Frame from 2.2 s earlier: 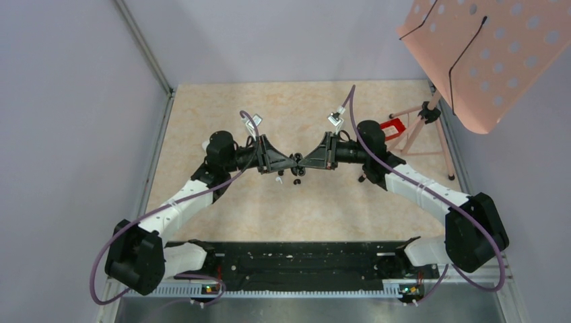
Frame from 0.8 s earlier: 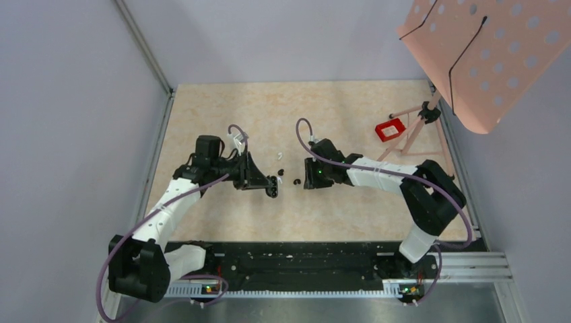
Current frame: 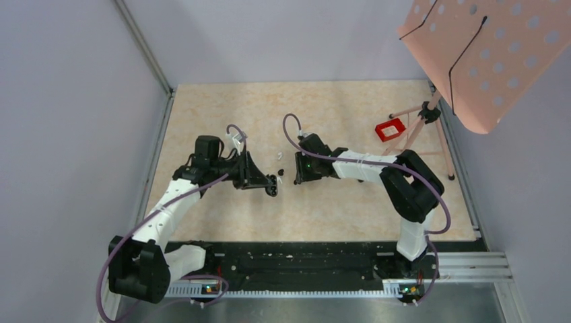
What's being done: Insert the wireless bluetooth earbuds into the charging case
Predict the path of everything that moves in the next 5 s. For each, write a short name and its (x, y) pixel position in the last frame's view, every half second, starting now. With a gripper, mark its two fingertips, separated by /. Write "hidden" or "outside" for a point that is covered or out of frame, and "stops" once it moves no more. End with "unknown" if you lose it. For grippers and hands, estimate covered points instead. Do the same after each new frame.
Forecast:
robot's right gripper: (297, 180)/(304, 179) (310, 185)/(316, 184) (307, 181)/(313, 180) (309, 182)/(315, 181) (308, 185)/(313, 184) stops

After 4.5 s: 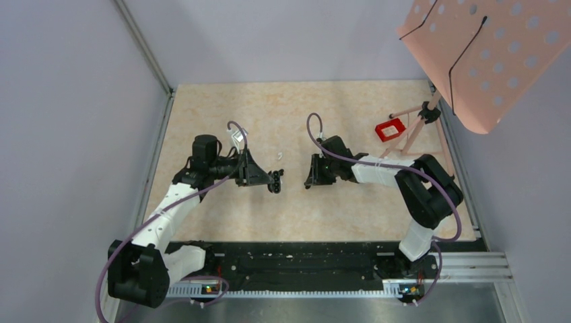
black charging case: (274, 182) (274, 182) (275, 182) (275, 182) (275, 182) (275, 182) (274, 181) (273, 173) (272, 163) stops
black earbud: (308, 186) (306, 186) (306, 186) (306, 186) (306, 186) (304, 186) (306, 181) (307, 167) (300, 159) (289, 166) (285, 166)
robot's left gripper: (272, 181)/(274, 180) (272, 180)/(274, 180) (272, 180)/(274, 180) (272, 180)/(274, 180) (272, 180)/(274, 180) (272, 180)/(274, 180) (272, 181)/(274, 180) (271, 171)/(274, 171) (270, 160)/(273, 161) stops
robot's right gripper: (307, 183)/(312, 183) (304, 183)/(309, 183) (305, 182)/(311, 182) (309, 182)/(315, 182) (306, 184)/(311, 184) (302, 185)/(306, 185) (304, 185)/(304, 185) (310, 161)/(311, 161) (300, 161)/(300, 160) (288, 164)/(288, 163) (280, 166)/(280, 166)

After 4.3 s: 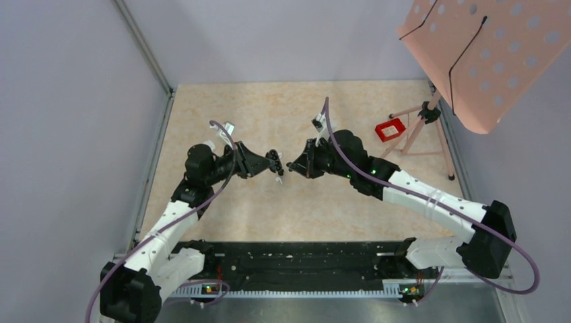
black charging case: (273, 161) (273, 161) (273, 161) (274, 161) (274, 163) (276, 168) (271, 172) (254, 175) stops
black earbud: (290, 166) (287, 166) (283, 166) (280, 166) (277, 166) hidden hidden hidden hidden hidden hidden
robot's left gripper: (271, 161)/(274, 161) (272, 161)/(274, 161) (272, 161)/(274, 161) (272, 162)/(275, 162) (272, 162)/(275, 162) (273, 165)/(276, 165) (266, 170)/(269, 169) (251, 176)/(254, 174) stops
robot's right gripper: (291, 166)/(291, 166) (282, 164)/(282, 164) (280, 165)/(280, 165) (278, 166)/(280, 165) (276, 166)/(281, 165) (286, 158)/(298, 155) (301, 176)/(310, 176) (281, 178)/(289, 178) (279, 171)/(286, 170) (286, 171)/(286, 171) (300, 180)/(300, 180)

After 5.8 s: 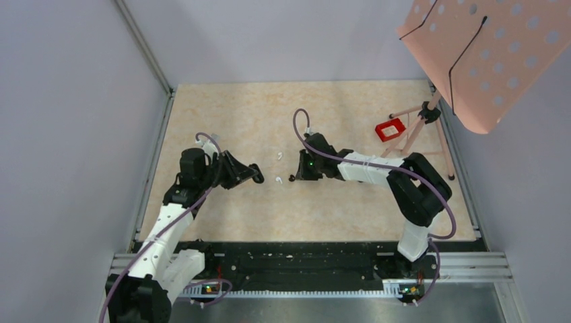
black charging case: (256, 173) (256, 173) (256, 173) (256, 173) (256, 173) (256, 173) (256, 173) (256, 173) (258, 174) (266, 172) (265, 164)
black earbud: (292, 178) (292, 178) (291, 178) (291, 178) (291, 178) (290, 178) (289, 178) (288, 178) (290, 176) (296, 152) (284, 150)
robot's left gripper: (253, 174)/(256, 172) (253, 174)/(256, 172) (253, 174)/(257, 172) (253, 174)/(257, 171) (253, 174)/(257, 171) (253, 174)/(257, 171) (253, 174)/(257, 171) (253, 174)/(257, 172) (254, 175)/(258, 172) (263, 171)/(265, 171) (262, 161)/(264, 162)
robot's right gripper: (297, 178)/(299, 178) (295, 180)/(298, 180) (291, 176)/(294, 176) (290, 176)/(294, 176) (292, 173)/(296, 173) (292, 175)/(296, 176) (290, 176)/(294, 176) (288, 176)/(291, 176) (291, 175)/(291, 175) (299, 147)/(299, 147) (285, 149)/(285, 149)

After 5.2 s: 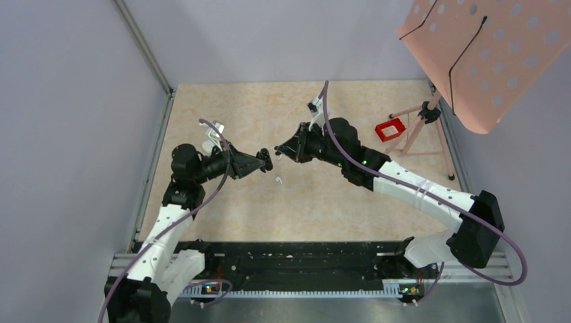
black charging case: (265, 160) (266, 161) (266, 161) (267, 161) (268, 161) (270, 162) (273, 163) (276, 161) (275, 153) (272, 141) (269, 145)
robot's left gripper: (262, 160)/(264, 161) (263, 162)/(265, 163) (264, 160)/(266, 161) (265, 161)/(267, 161) (266, 161)/(268, 161) (267, 163)/(268, 163) (270, 163)/(271, 163) (272, 163)/(273, 162) (274, 138)/(275, 135) (270, 137)/(272, 134) (266, 146)/(268, 143)
robot's right gripper: (279, 148)/(279, 148) (274, 149)/(275, 149) (269, 153)/(270, 153) (269, 152)/(269, 152) (267, 152)/(270, 151) (270, 149)/(279, 147) (290, 162)/(297, 164) (294, 160)/(302, 163) (324, 156)/(332, 160) stops

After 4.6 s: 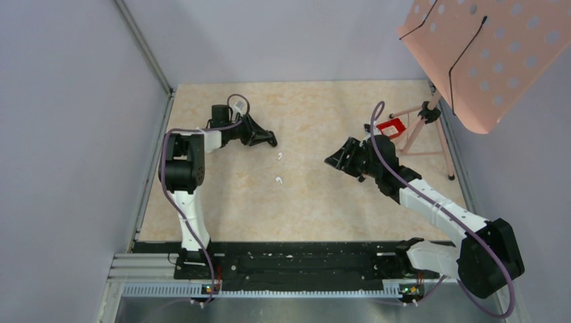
white charging case: hidden hidden hidden (209, 146) (209, 146) (214, 146) (245, 150) (282, 171) (288, 183) (285, 193) (282, 203)
robot's left gripper: (269, 138)/(271, 135) (266, 146)/(268, 143) (254, 148)/(265, 139) (202, 146)/(222, 132) (199, 155)/(216, 143) (206, 152)/(216, 147) (245, 150)/(256, 146) (283, 185)/(292, 182) (291, 177)/(298, 175) (277, 198)/(288, 197) (270, 196)/(290, 198)
robot's right gripper: (326, 160)/(335, 164) (326, 160)/(335, 164) (326, 160)/(335, 164) (325, 160)/(334, 164) (325, 160)/(334, 163) (326, 159)/(334, 162) (322, 160)/(330, 163) (314, 162)/(320, 165) (308, 166)/(313, 169) (326, 175)/(335, 179) (328, 174)/(337, 178)

